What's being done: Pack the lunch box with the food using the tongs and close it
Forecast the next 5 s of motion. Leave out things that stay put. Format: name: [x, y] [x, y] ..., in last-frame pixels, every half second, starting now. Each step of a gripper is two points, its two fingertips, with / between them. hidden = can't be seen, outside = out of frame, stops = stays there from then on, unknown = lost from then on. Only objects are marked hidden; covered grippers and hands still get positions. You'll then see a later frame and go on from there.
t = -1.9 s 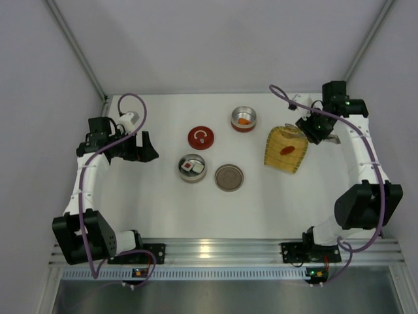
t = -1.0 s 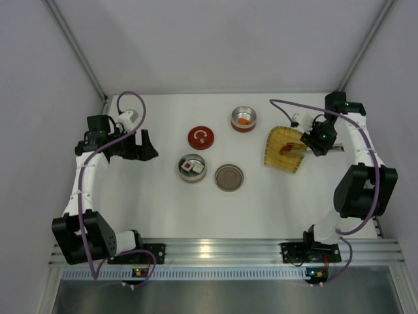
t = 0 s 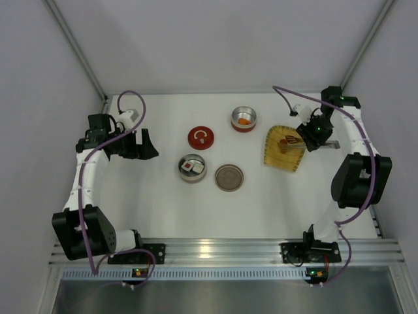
metal tongs: [310, 143] [306, 145] [299, 148] [302, 150] [299, 149] [298, 122] [270, 115] [260, 116] [261, 115] [336, 124] [329, 145]
red sausage: [283, 146] [283, 145] [283, 145] [284, 145] [279, 146] [277, 114] [250, 110] [244, 113] [245, 117] stops
robot's right gripper: [309, 150]/[314, 144] [305, 151]/[313, 147] [297, 154]/[305, 151] [301, 156]/[309, 153] [298, 155]/[301, 153] [298, 127]/[301, 125] [262, 124]/[265, 122] [260, 121]/[264, 118] [260, 119]/[266, 115] [335, 127]/[343, 126] [327, 150]/[336, 150]

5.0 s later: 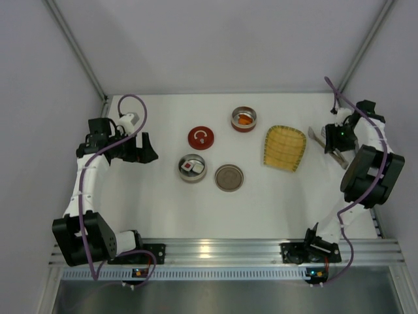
metal tongs: [329, 147] [322, 162] stops
round brown lid: [229, 177] [229, 177] [229, 177] [229, 177] [229, 177] [231, 179] [246, 159] [243, 159] [236, 151] [230, 144] [228, 141]
robot's left gripper: [140, 154]/[157, 156] [138, 154]/[156, 158] [136, 158]/[155, 163] [137, 162]/[155, 168] [138, 167]/[156, 172] [138, 167]/[156, 171] [155, 169]/[168, 176] [169, 164]/[174, 180] [189, 139]/[196, 151] [202, 144]/[206, 157] [219, 141]/[222, 154]
robot's right gripper: [326, 153]/[335, 152] [317, 169]/[336, 167] [313, 140]/[331, 132] [250, 167]/[257, 162] [238, 171]/[244, 167] [241, 171]/[241, 171] [251, 145]/[251, 145] [246, 145]/[246, 145] [241, 139]/[241, 139] [236, 133]/[236, 133] [234, 131]/[234, 131]

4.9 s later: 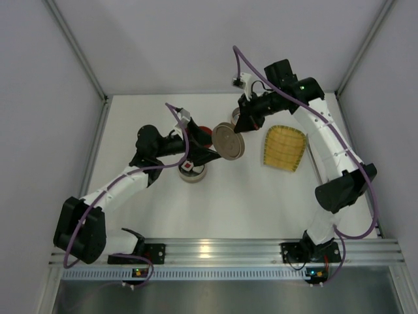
round brown lid: [228, 141] [228, 141] [227, 141] [228, 138] [229, 138] [231, 141] [231, 142] [232, 143] [234, 142] [220, 141] [199, 152]
robot's left gripper: [219, 140]/[221, 154] [220, 137]/[223, 147] [226, 141]/[226, 145] [225, 146]/[225, 146] [226, 146]/[226, 146] [226, 140]/[227, 142] [226, 141]/[226, 142] [229, 144]/[230, 147] [231, 145]/[231, 146] [220, 142]/[221, 142] [195, 154]/[196, 155]
robot's right gripper: [234, 131]/[234, 131] [231, 132]/[231, 132] [230, 133]/[230, 133] [231, 134]/[231, 134] [231, 136]/[231, 136] [230, 137]/[230, 137] [231, 138]/[231, 138] [230, 139]/[230, 139] [231, 139]/[231, 138] [244, 142]/[252, 131] [276, 151]/[289, 142]

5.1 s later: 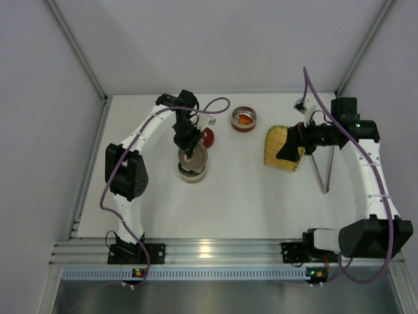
round brown lid: [193, 156] [185, 156] [177, 155] [175, 167] [180, 166] [183, 166] [183, 168] stops
robot's left gripper: [189, 157]/[190, 157] [180, 165]/[181, 165] [172, 158]/[172, 159] [173, 166]/[174, 166] [177, 165]/[178, 166] [184, 161]/[185, 162] [184, 167]/[185, 168] [183, 170]/[183, 170] [185, 164]/[185, 164] stops
robot's right gripper: [277, 156]/[290, 145] [276, 163]/[288, 153] [276, 165]/[288, 155] [276, 166]/[288, 155] [276, 169]/[287, 159] [275, 170]/[287, 160] [275, 171]/[287, 161] [275, 172]/[286, 162] [275, 174]/[285, 164] stops

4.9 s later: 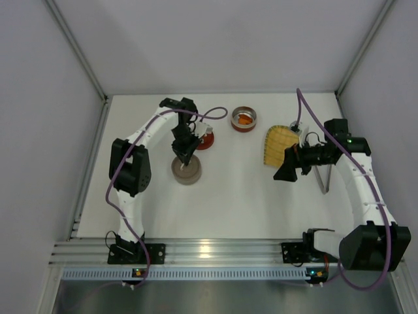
round brown lid: [186, 168] [186, 170] [185, 171] [185, 170] [178, 163] [176, 167] [185, 171] [186, 171] [186, 171] [184, 174] [182, 184]
beige steel container with sushi: [187, 170] [186, 171] [186, 172] [186, 172] [187, 173] [187, 173] [187, 173] [187, 173] [187, 173] [185, 175] [183, 186]
robot's left gripper: [185, 164]/[187, 165] [183, 167]/[185, 169] [182, 167]/[183, 168] [183, 169]/[183, 169] [175, 154]/[176, 154] [174, 168]/[175, 168] [184, 169]/[184, 169] [185, 169]/[185, 169] [185, 170]/[185, 170] [182, 172]/[182, 172] [179, 182]/[179, 183]

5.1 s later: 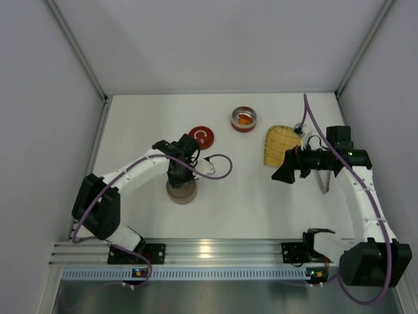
round brown lid: [182, 188] [182, 196] [182, 200] stops
beige steel container with sushi: [182, 190] [183, 197] [182, 201] stops
round red lid: [201, 138] [201, 138] [201, 138] [201, 138] [201, 138] [201, 138] [201, 138] [202, 138] [204, 139] [204, 150] [204, 162]
robot's left gripper: [178, 186]/[178, 187] [178, 198]/[178, 198] [186, 189]/[186, 194] [188, 193]/[188, 193] [183, 188]/[183, 190] [181, 192]/[181, 202] [182, 117]/[192, 126] [187, 126]/[196, 128] [189, 134]/[194, 135] [194, 148]/[195, 148] [196, 156]/[197, 156]
robot's right gripper: [272, 176]/[284, 167] [272, 176]/[284, 167] [272, 176]/[284, 167] [272, 176]/[284, 167] [272, 176]/[284, 167] [272, 176]/[284, 167] [272, 175]/[284, 167] [271, 173]/[283, 166] [257, 147]/[270, 145] [228, 149]/[240, 147] [218, 154]/[228, 154]

